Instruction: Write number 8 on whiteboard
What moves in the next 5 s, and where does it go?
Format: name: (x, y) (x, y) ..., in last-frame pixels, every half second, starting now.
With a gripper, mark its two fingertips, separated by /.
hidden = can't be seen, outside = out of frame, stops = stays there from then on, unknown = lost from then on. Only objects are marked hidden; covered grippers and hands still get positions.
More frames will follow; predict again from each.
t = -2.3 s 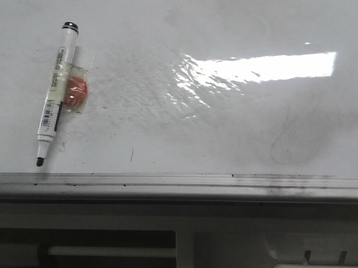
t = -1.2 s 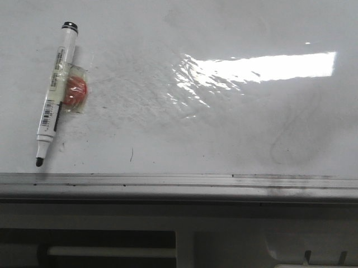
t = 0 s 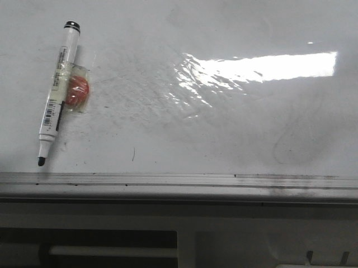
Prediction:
white marker with taped red magnet: (59, 93) (71, 68) (83, 42) (87, 17) (158, 23) (200, 27) hidden (258, 8) (264, 20) (269, 32) (253, 16)
left gripper: outside outside (93, 90)/(82, 82) (116, 18)/(102, 16) outside outside outside outside outside outside outside

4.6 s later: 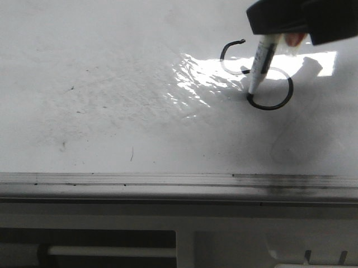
white marker with taped red magnet: (270, 35) (248, 12) (239, 10) (151, 25) (137, 20) (117, 30) (121, 76) (139, 68) (155, 71) (160, 79) (160, 79)
left gripper: outside outside (5, 49)/(0, 25) (153, 66)/(143, 61) (156, 64)/(141, 60) (138, 85)/(124, 80) (133, 135)/(117, 123) (149, 125)/(134, 114) (168, 106)/(145, 98) outside outside

